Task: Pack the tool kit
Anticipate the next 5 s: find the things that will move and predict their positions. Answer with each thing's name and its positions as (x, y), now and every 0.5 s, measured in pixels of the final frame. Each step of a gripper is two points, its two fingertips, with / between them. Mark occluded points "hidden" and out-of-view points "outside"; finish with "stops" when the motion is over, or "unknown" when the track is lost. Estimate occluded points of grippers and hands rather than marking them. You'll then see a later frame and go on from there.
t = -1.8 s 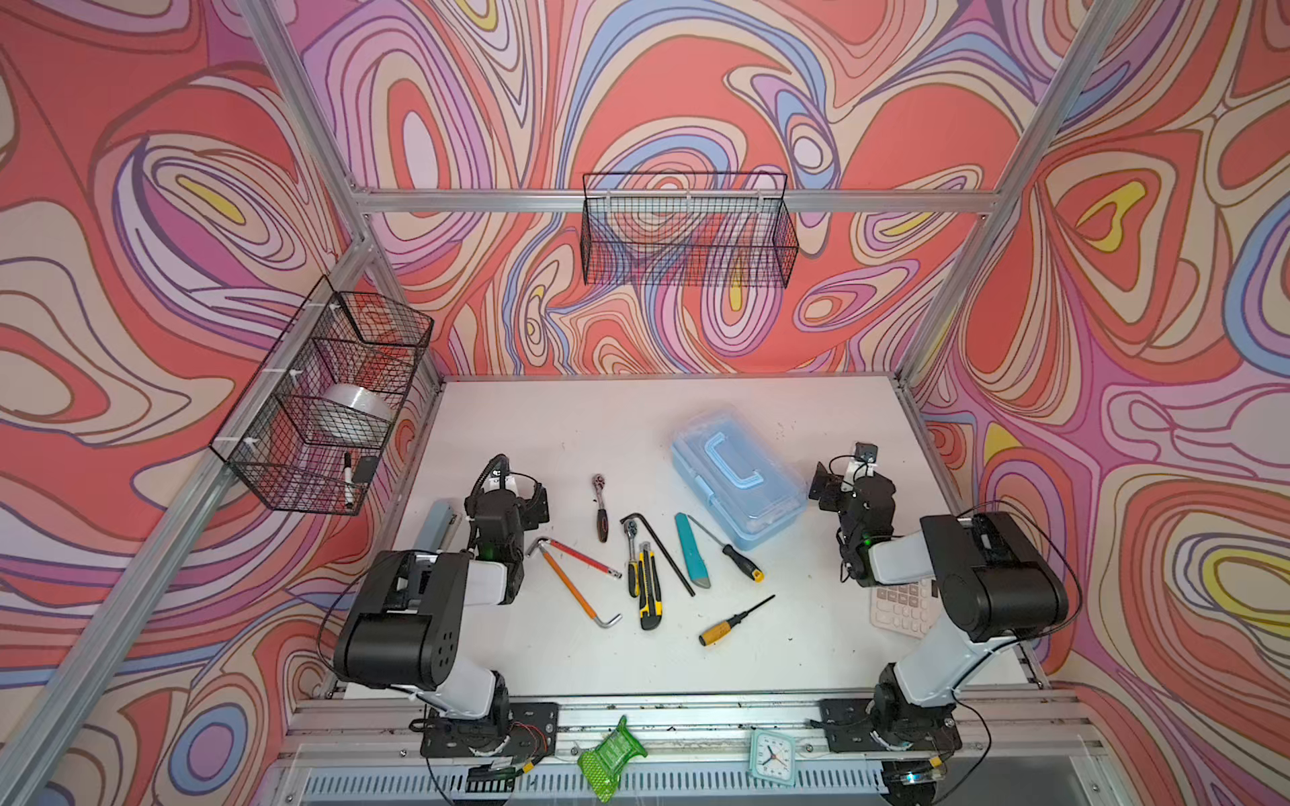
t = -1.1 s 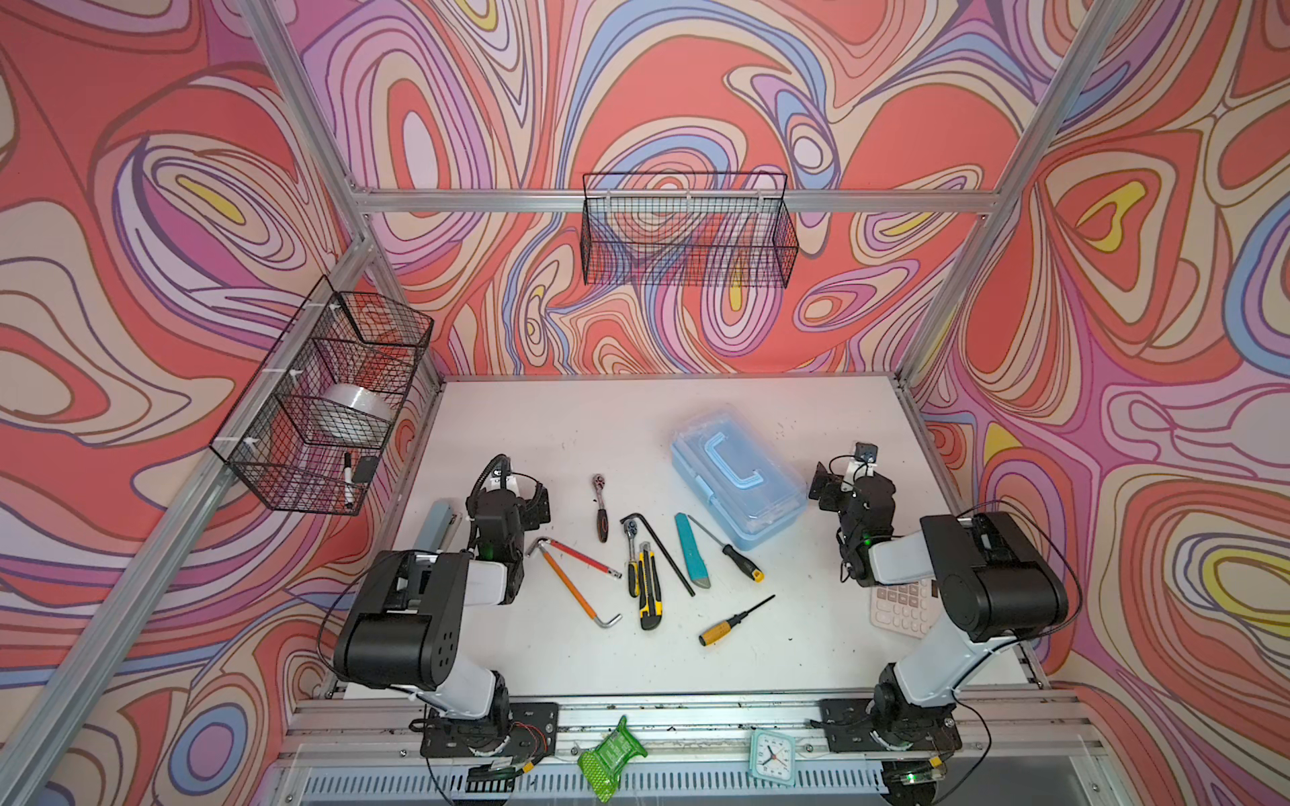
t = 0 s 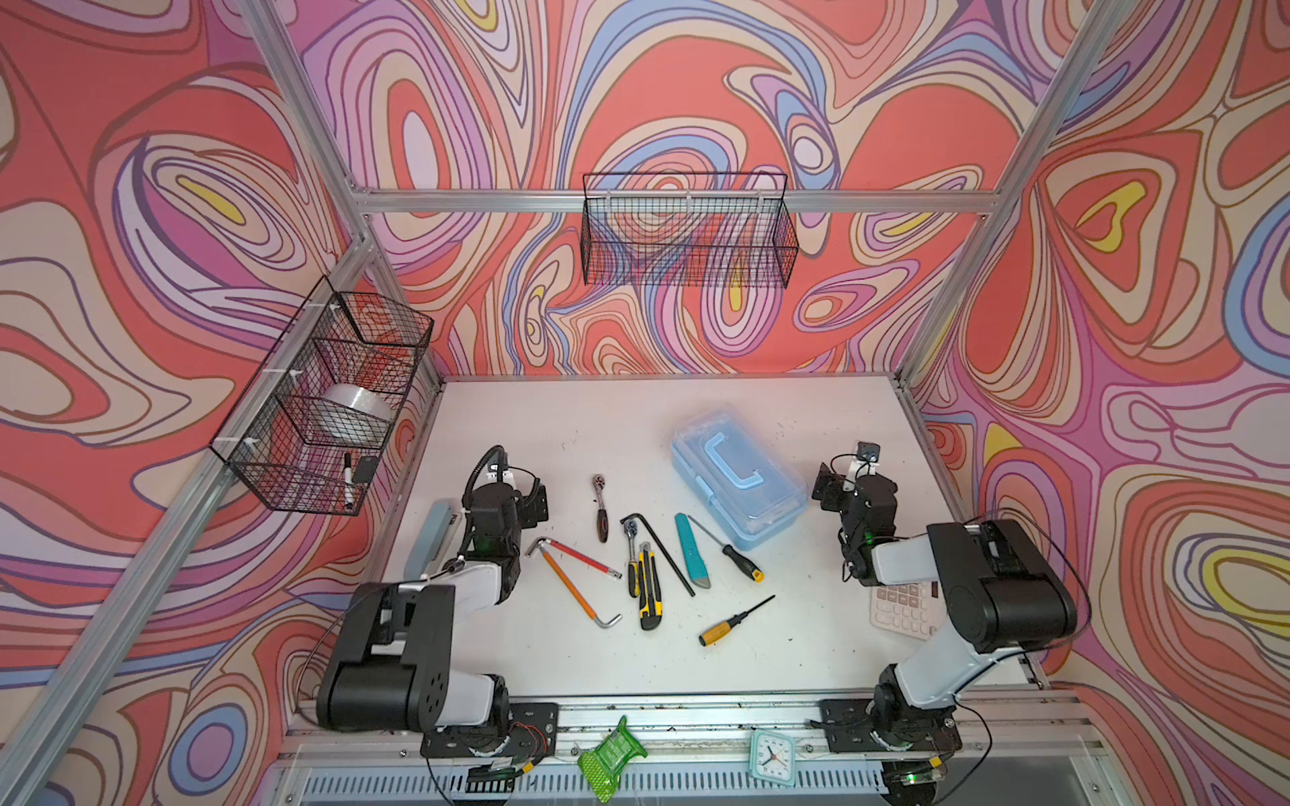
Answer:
robot's left gripper: (485, 487)/(534, 482) (527, 473)/(578, 468) (621, 483)/(661, 487) (657, 488)/(694, 490) (675, 491)/(703, 492) (687, 486)/(707, 485) (696, 475)/(718, 474) (689, 478)/(712, 473) (688, 489)/(714, 480) (693, 483)/(720, 471) (701, 471)/(725, 459)
robot's right gripper: (823, 465)/(865, 471) (809, 423)/(854, 425) (766, 439)/(804, 430) (741, 452)/(776, 437) (737, 457)/(769, 441) (738, 458)/(765, 446) (745, 449)/(775, 443) (755, 452)/(791, 453) (754, 447)/(787, 449) (765, 440)/(794, 445) (761, 436)/(784, 445)

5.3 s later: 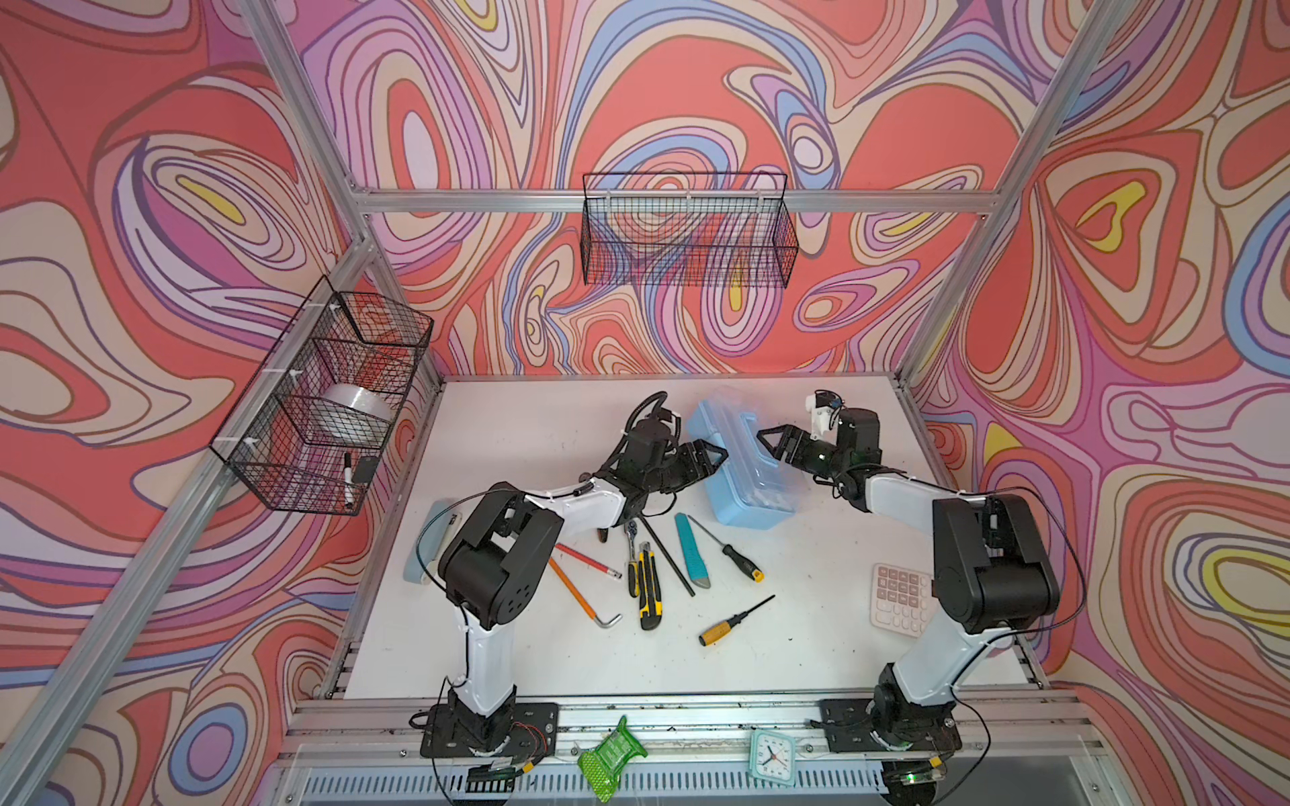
robot's left gripper: (705, 466)/(727, 455) (708, 456)/(726, 444) (710, 450)/(725, 436) (713, 446)/(720, 433) (712, 446)/(717, 435) (712, 446)/(715, 438) (712, 446)/(715, 438) (712, 446)/(715, 438) (713, 445)/(715, 437) (716, 436)/(718, 431) (718, 436)/(721, 426)

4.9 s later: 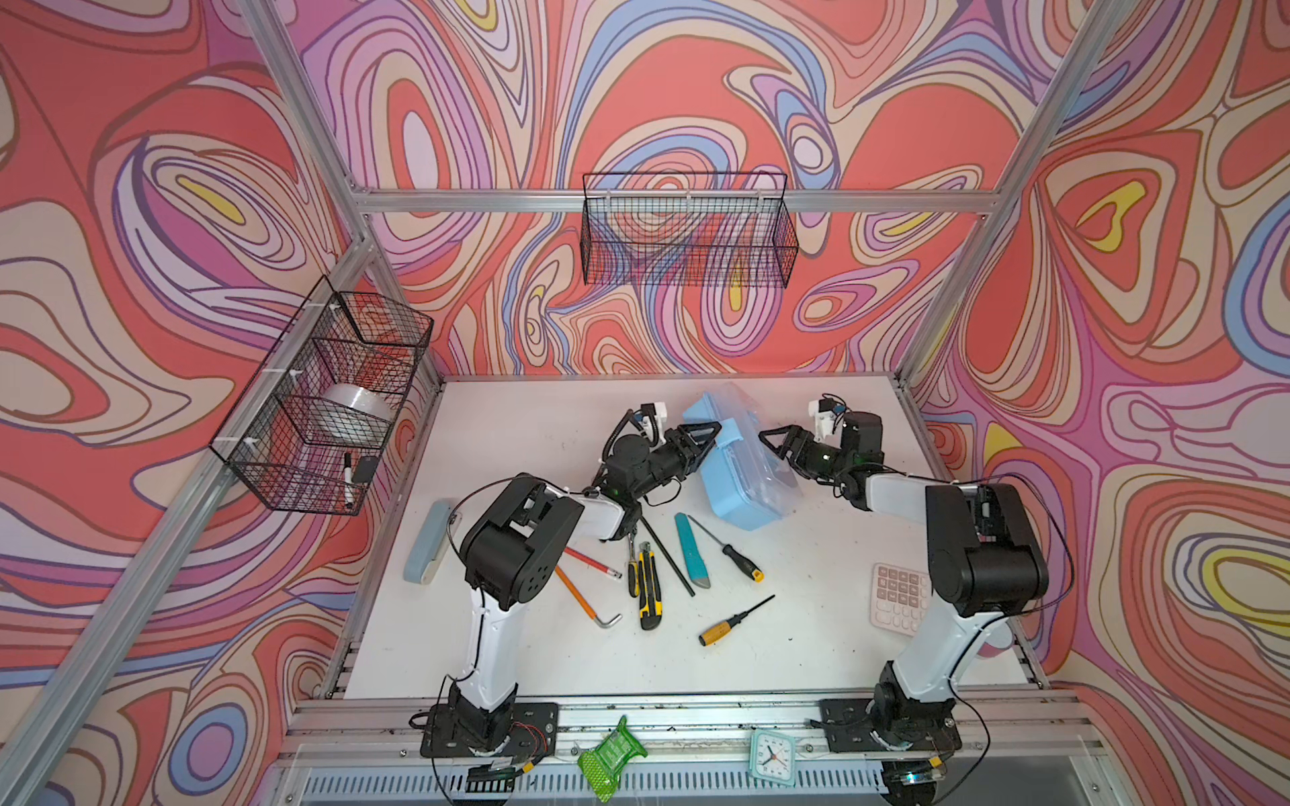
robot's left gripper: (718, 436)/(721, 426) (709, 440)/(715, 428) (694, 436)/(703, 426) (695, 456)/(708, 445) (698, 462)/(705, 457) (706, 455)/(711, 452) (709, 453)/(714, 449) (698, 472)/(707, 466) (683, 464)/(705, 455) stops
robot's right gripper: (760, 438)/(775, 452) (756, 441)/(771, 454) (756, 441)/(771, 454) (756, 440)/(771, 453) (756, 440)/(772, 453) (764, 437)/(781, 449) (774, 431)/(794, 444) (777, 429)/(801, 439) (773, 428)/(801, 434) (766, 429)/(796, 433) (760, 426)/(788, 430)

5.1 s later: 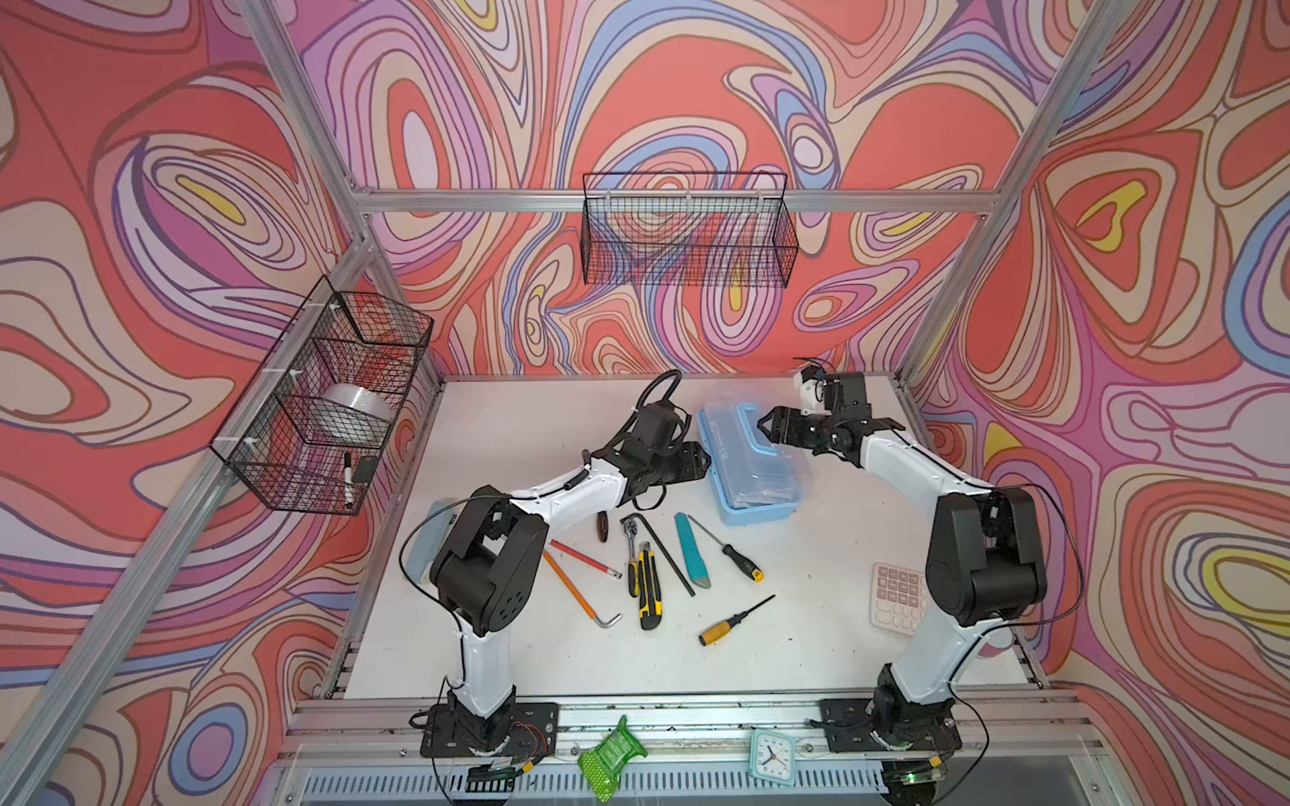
blue toolbox with clear lid: (750, 461) (746, 461) (739, 462) (732, 457) (727, 453) (719, 450) (716, 447) (716, 443) (718, 444) (721, 449) (725, 453)
black and yellow screwdriver: (730, 550) (730, 550) (730, 550) (730, 550) (728, 553) (722, 561) (715, 567) stops
robot's left gripper: (688, 465)/(710, 461) (690, 465)/(711, 460) (704, 445)/(722, 435) (726, 435)/(740, 424) (743, 419)/(749, 414) (753, 412)/(755, 409) (758, 410)/(759, 407) (760, 407)/(763, 405) (762, 414)/(775, 408) (744, 428)/(775, 417) (667, 445)/(706, 432)
robot's right gripper: (759, 425)/(786, 430) (760, 424)/(781, 434) (760, 425)/(778, 439) (759, 425)/(774, 441) (766, 420)/(779, 438) (765, 417)/(782, 440) (771, 424)/(793, 446) (796, 443)/(828, 463) (812, 460)/(849, 479) (834, 463)/(873, 483) (829, 471)/(861, 487)

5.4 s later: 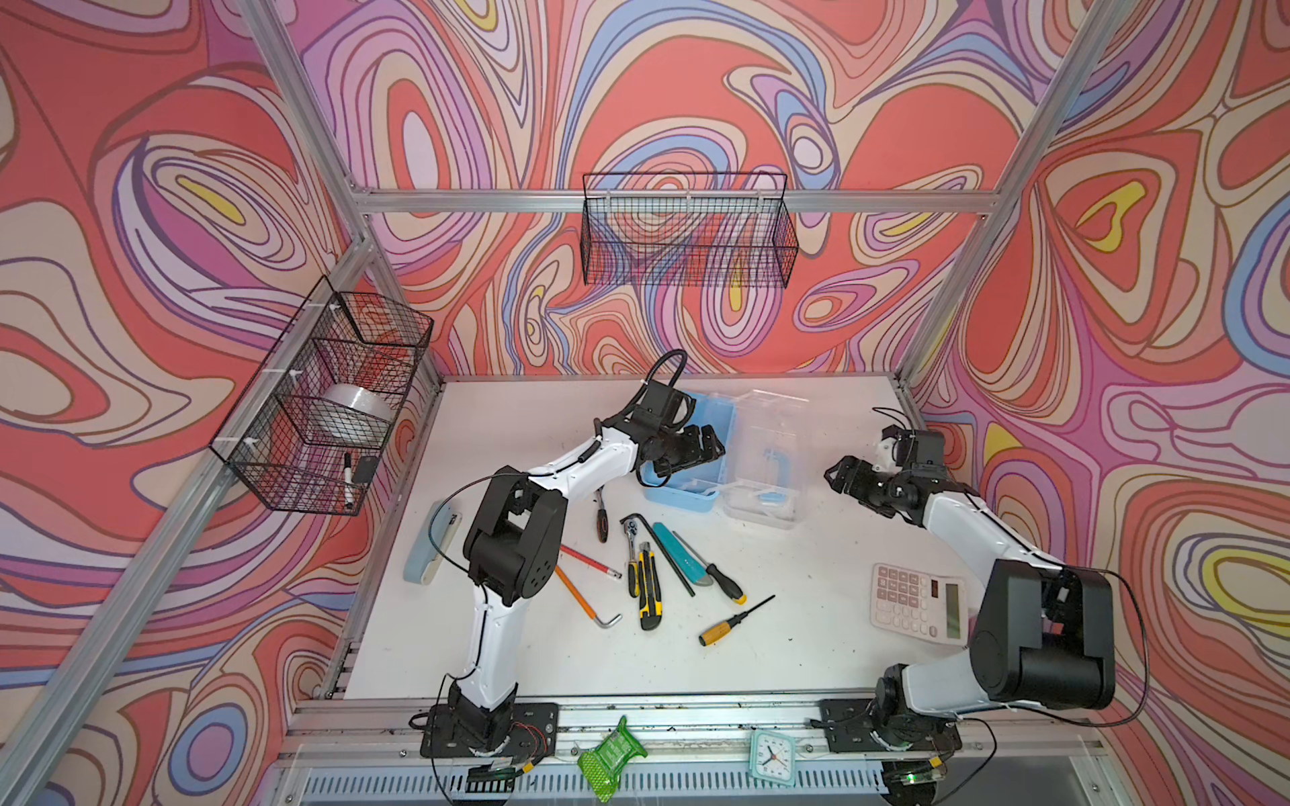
orange-handled screwdriver: (734, 621) (734, 621) (734, 621) (734, 621) (734, 621) (734, 621) (734, 621) (734, 621) (731, 618) (753, 615) (778, 617)
robot's left gripper: (688, 463)/(724, 452) (715, 469)/(748, 454) (723, 464)/(760, 448) (685, 457)/(728, 448) (653, 477)/(700, 475) (629, 503)/(677, 505) (626, 505)/(673, 508) (624, 508)/(672, 511) (617, 511)/(664, 513) stops
robot's right gripper: (827, 474)/(858, 490) (846, 474)/(879, 494) (854, 472)/(884, 489) (818, 520)/(844, 540) (777, 580)/(797, 598) (751, 603)/(768, 618) (750, 608)/(760, 620) (752, 600)/(760, 609) (756, 591)/(757, 592) (769, 588)/(769, 588) (798, 582)/(805, 587)

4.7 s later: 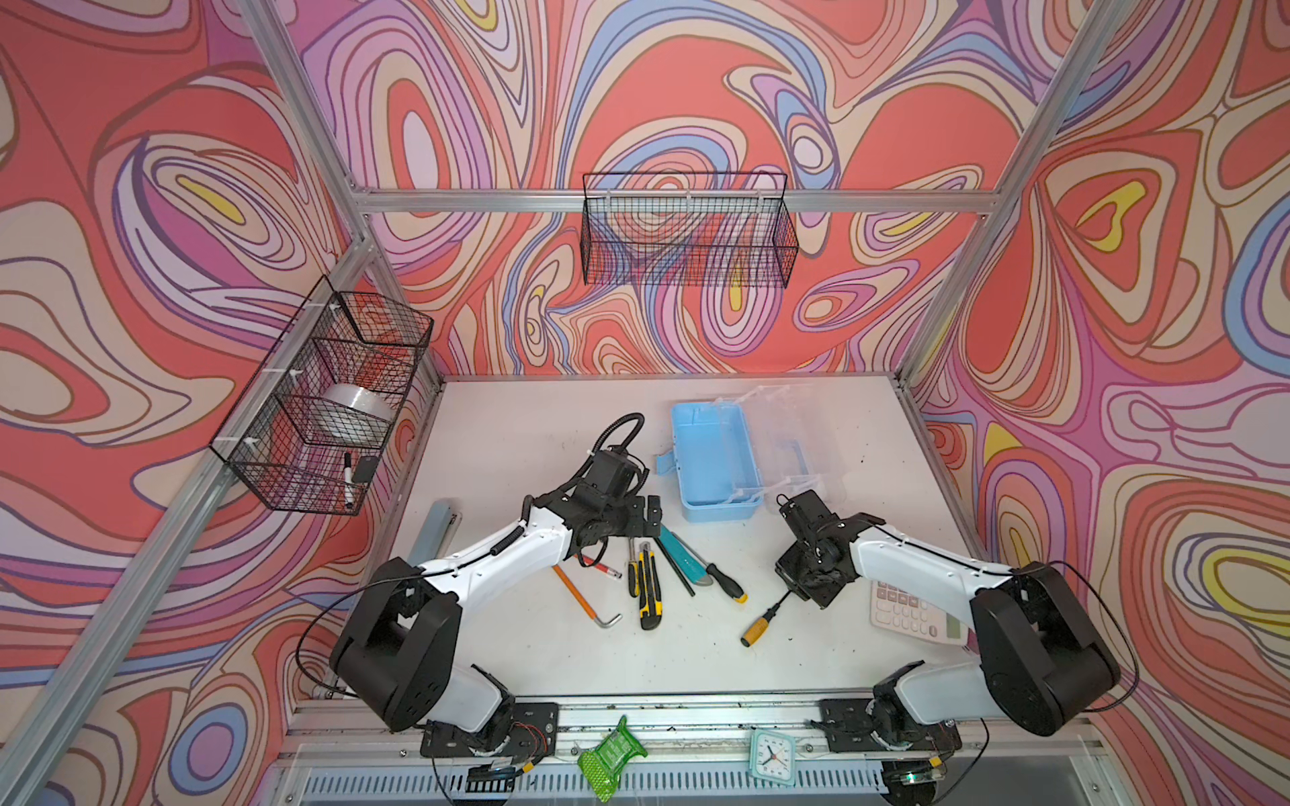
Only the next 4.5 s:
orange-handled screwdriver: (768, 615) (777, 616) (776, 615) (780, 612) (790, 607) (807, 594) (847, 547) (868, 488) (844, 460) (820, 432)
robot's right gripper: (793, 588)/(793, 588) (798, 583)/(810, 591) (789, 591)/(800, 600) (790, 596)/(797, 602) (796, 599)/(796, 599) (823, 568)/(823, 568) (863, 526)/(863, 526) (890, 450)/(890, 450) (857, 391)/(857, 391) (819, 392)/(819, 392)

